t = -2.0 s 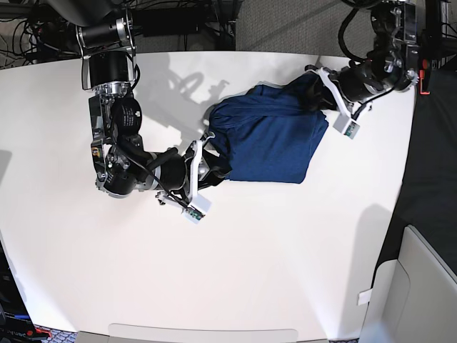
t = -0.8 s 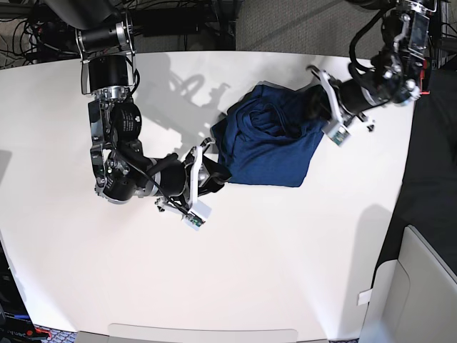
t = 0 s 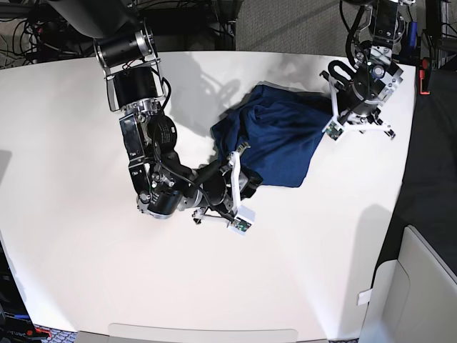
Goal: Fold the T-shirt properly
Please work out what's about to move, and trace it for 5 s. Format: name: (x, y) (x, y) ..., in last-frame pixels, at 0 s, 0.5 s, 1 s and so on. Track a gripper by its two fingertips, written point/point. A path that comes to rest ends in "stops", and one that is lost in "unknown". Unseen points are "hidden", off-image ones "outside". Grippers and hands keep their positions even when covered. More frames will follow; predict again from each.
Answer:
navy blue T-shirt: (271, 136) (272, 135) (272, 135) (271, 134) (270, 134) (270, 133) (271, 132) (274, 131) (276, 131) (273, 135) (271, 146)
robot's left gripper: (349, 128)/(343, 123) (338, 100)/(333, 96) (381, 125)/(372, 121) (341, 133)/(331, 130) (302, 125)/(295, 121) (251, 84)/(245, 79) (283, 90)/(277, 86) (260, 94)/(255, 91) (263, 87)/(258, 85) (302, 100)/(298, 98) (314, 139)/(309, 137)
robot's right gripper: (255, 175)/(250, 183) (255, 185)/(250, 193) (270, 195)/(265, 203) (269, 194)/(264, 202) (269, 200)/(263, 207) (269, 203)/(263, 210) (264, 205)/(259, 213) (291, 183)/(289, 189) (280, 165)/(277, 170) (237, 172)/(234, 177) (213, 143)/(210, 149)

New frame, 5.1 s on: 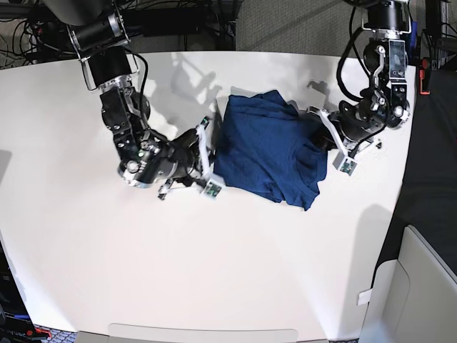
navy blue T-shirt: (271, 148) (271, 148) (266, 148) (260, 148) (254, 149) (249, 151) (244, 153) (241, 156) (196, 170) (138, 180) (121, 178)
robot's left gripper: (321, 144)/(317, 142) (324, 117)/(319, 114) (284, 101)/(280, 98) (291, 120)/(286, 118) (298, 142)/(293, 140) (275, 155)/(271, 153) (352, 146)/(347, 144) (376, 132)/(371, 131) (393, 131)/(388, 131) (396, 126)/(391, 125) (396, 126)/(391, 126)
robot's right gripper: (209, 151)/(206, 156) (249, 201)/(245, 206) (252, 181)/(248, 186) (216, 157)/(212, 162) (192, 136)/(188, 141) (190, 145)/(185, 149) (257, 135)/(253, 140) (272, 129)/(268, 133) (221, 147)/(218, 151) (151, 168)/(146, 170) (148, 161)/(144, 164)

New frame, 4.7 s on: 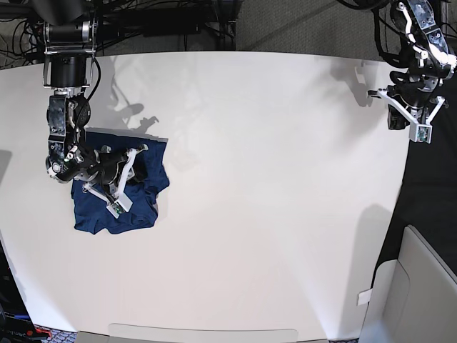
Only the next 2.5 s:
navy blue T-shirt: (119, 182) (123, 176) (121, 174) stops
robot's left gripper: (396, 126)/(391, 126) (396, 126)/(391, 126) (396, 126)/(391, 126) (402, 52)/(398, 53) outside outside
robot's right gripper: (142, 169)/(138, 172) (149, 152)/(145, 155) (159, 153)/(154, 157) (100, 67)/(95, 69) outside outside

